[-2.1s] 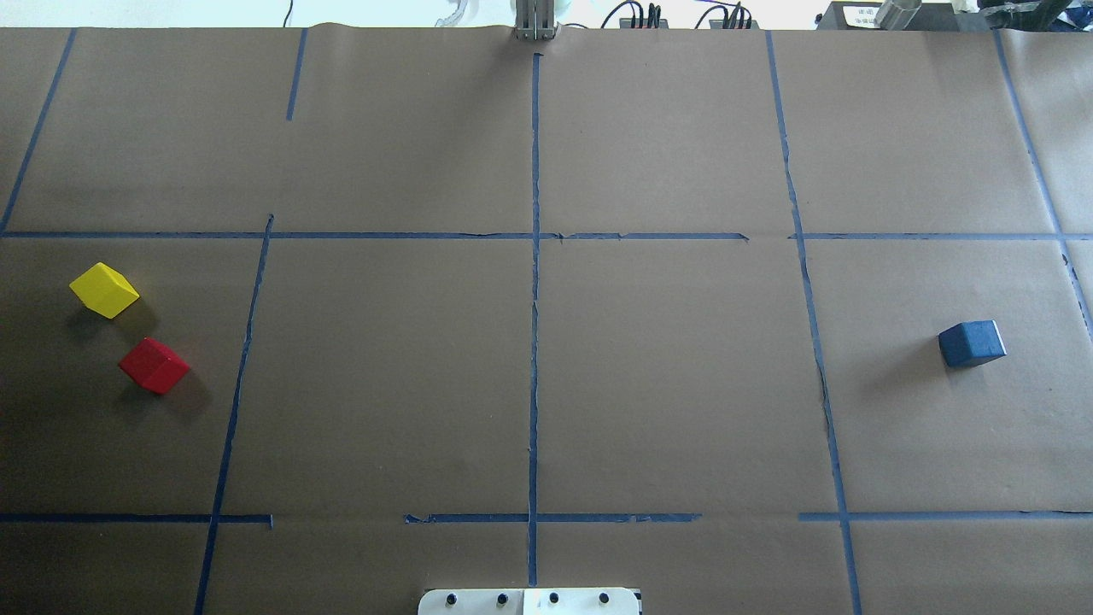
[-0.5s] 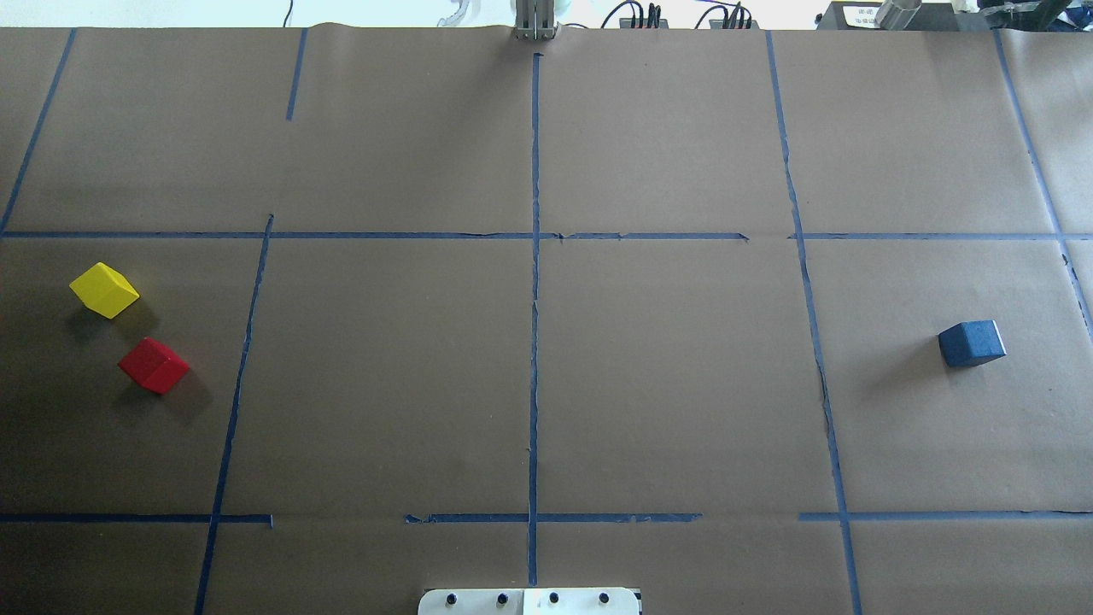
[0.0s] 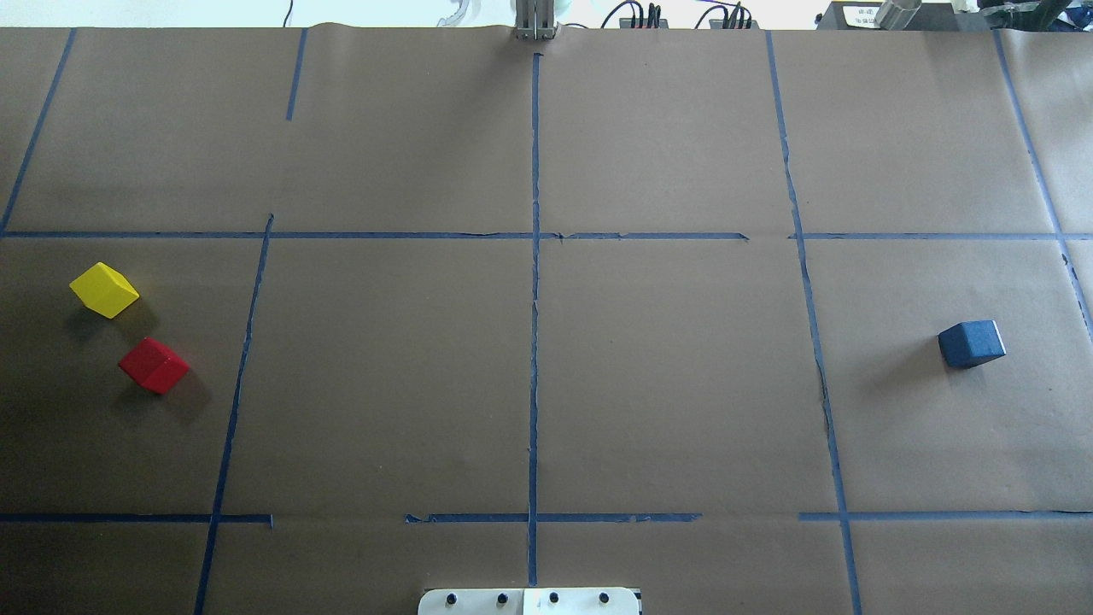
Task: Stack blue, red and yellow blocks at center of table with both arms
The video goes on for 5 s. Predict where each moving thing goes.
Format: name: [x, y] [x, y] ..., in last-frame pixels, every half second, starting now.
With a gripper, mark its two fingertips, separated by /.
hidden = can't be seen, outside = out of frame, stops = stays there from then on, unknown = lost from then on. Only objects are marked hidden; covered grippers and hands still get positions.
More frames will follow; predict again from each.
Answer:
blue block: [972, 343] [972, 343] [972, 343] [972, 343] [858, 335] [732, 326] [612, 319] [523, 328] [510, 332] [518, 335] [524, 338]
robot's right gripper: [1058, 340]/outside [979, 338]/[1041, 329] [968, 343]/[1030, 339] [948, 343]/[1005, 338] [937, 333]/[971, 330] [789, 304]/[824, 305] [580, 311]/[619, 313] [495, 321]/[532, 324] [498, 325]/[535, 330] [509, 329]/[545, 333] [507, 330]/[564, 335]

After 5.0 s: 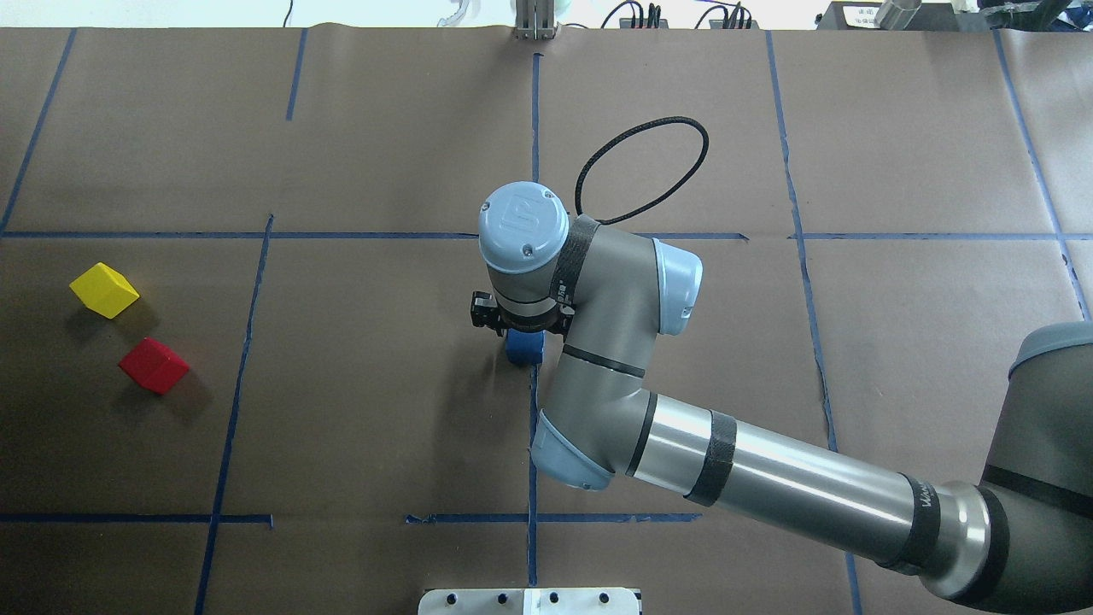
red block: [154, 366] [154, 366] [154, 366] [154, 366] [154, 366] [154, 366] [158, 364] [185, 354] [222, 342] [457, 326] [511, 328]
robot's left gripper: outside outside outside [69, 300]/[110, 339] [102, 328]/[142, 363] [123, 349]/[164, 382] [130, 359]/[169, 393] [179, 349]/[205, 367] [331, 323]/[366, 331] [460, 337]/[501, 342] [501, 343]/[541, 346]
robot's right gripper: [508, 330]/[563, 335] [516, 320]/[583, 327] [587, 307]/[659, 316] [630, 316]/[703, 322] [633, 320]/[705, 326] [632, 321]/[704, 327] [631, 322]/[704, 327] [643, 313]/[716, 319] [746, 286]/[818, 286] [799, 276]/[871, 273] [811, 281]/[883, 277]

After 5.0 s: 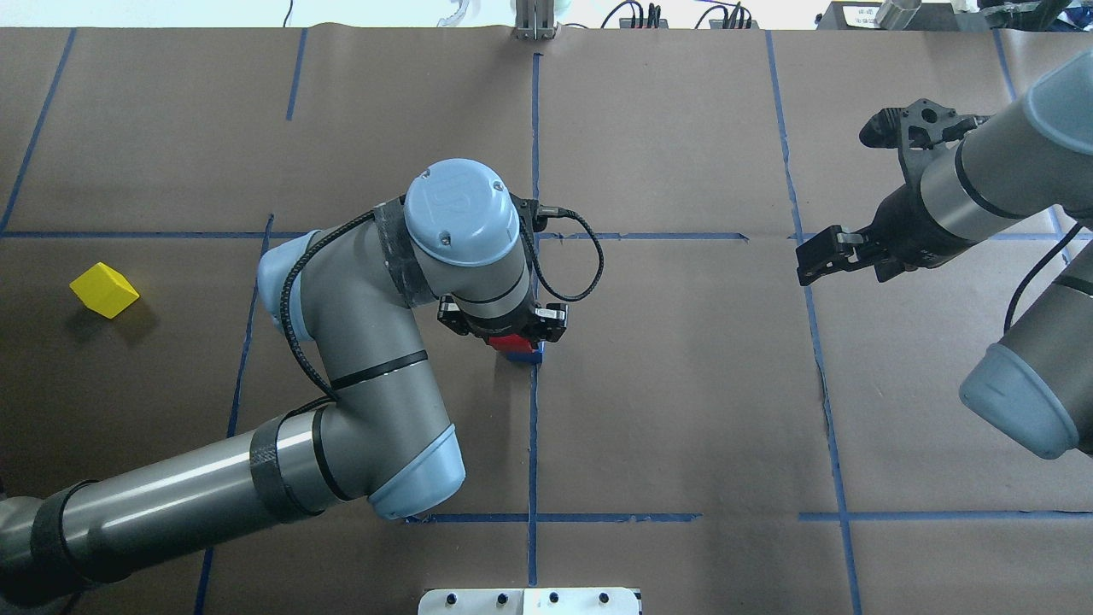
robot's left gripper: [501, 342]/[541, 346] [504, 342]/[544, 346] [508, 339]/[547, 343] [506, 337]/[548, 341] [497, 319]/[564, 325] [410, 252]/[484, 255] [221, 215]/[287, 238] [44, 202]/[90, 242] [14, 223]/[59, 255] [53, 248]/[95, 279] [82, 270]/[121, 303]
robot's right gripper: [811, 281]/[883, 277] [826, 286]/[900, 282] [836, 288]/[910, 283] [834, 288]/[908, 284] [832, 287]/[905, 282] [853, 278]/[927, 272] [930, 265]/[1004, 252] [990, 275]/[1064, 258] [1020, 287]/[1091, 269] stops

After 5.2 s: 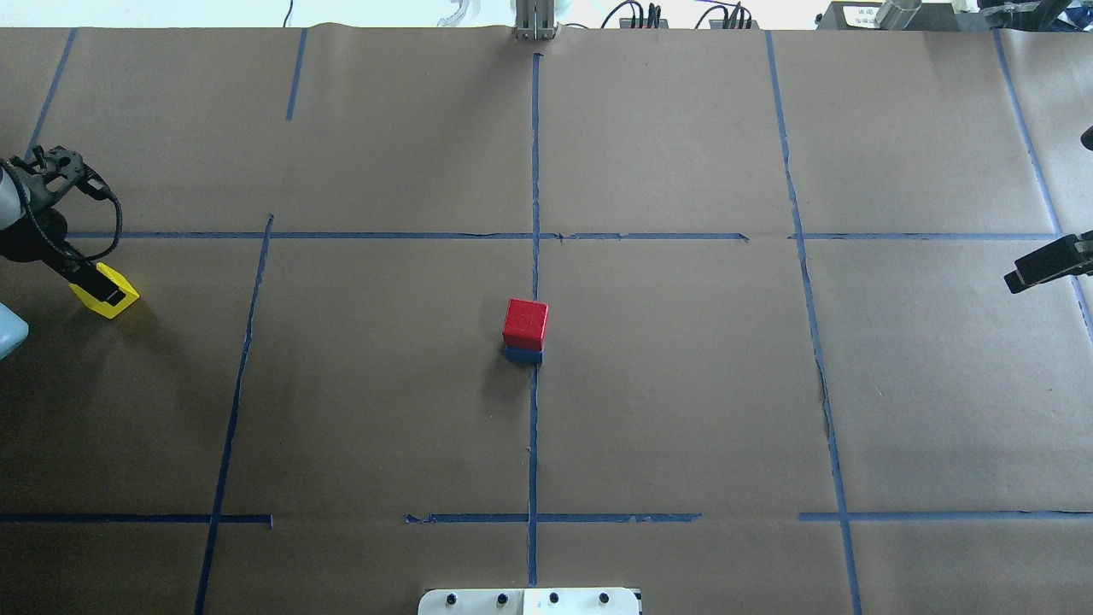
yellow block: [104, 290] [111, 295] [133, 284] [260, 288] [459, 305] [499, 309] [514, 310] [523, 311] stops
robot's left gripper: [88, 276]/[126, 309] [99, 292]/[130, 320] [143, 275]/[168, 293] [327, 292]/[364, 297] [468, 318]/[512, 318] [508, 329]/[552, 329] [504, 321]/[546, 324] [502, 319]/[544, 324] [504, 319]/[546, 324] [497, 313]/[560, 321] [458, 279]/[534, 285]

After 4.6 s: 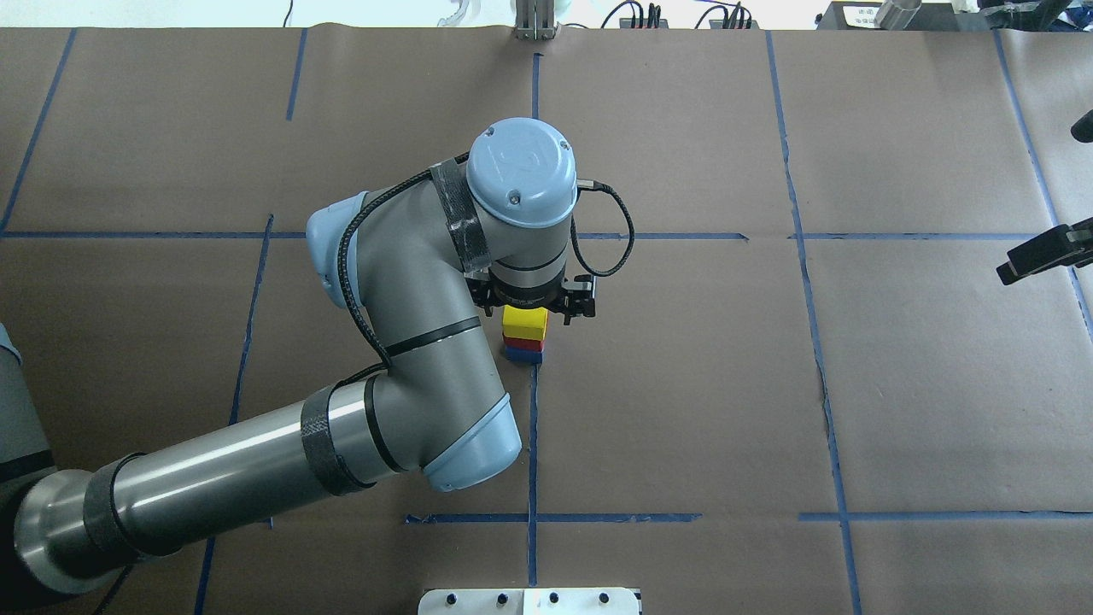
robot's left gripper: [493, 307]/[564, 315] [423, 271]/[501, 277] [244, 264]/[321, 283] outside/[63, 288] outside outside outside outside outside outside outside
robot's right gripper: [1009, 276]/[1077, 260] [1013, 268]/[1081, 252] [1046, 233]/outside outside outside outside outside outside outside outside outside

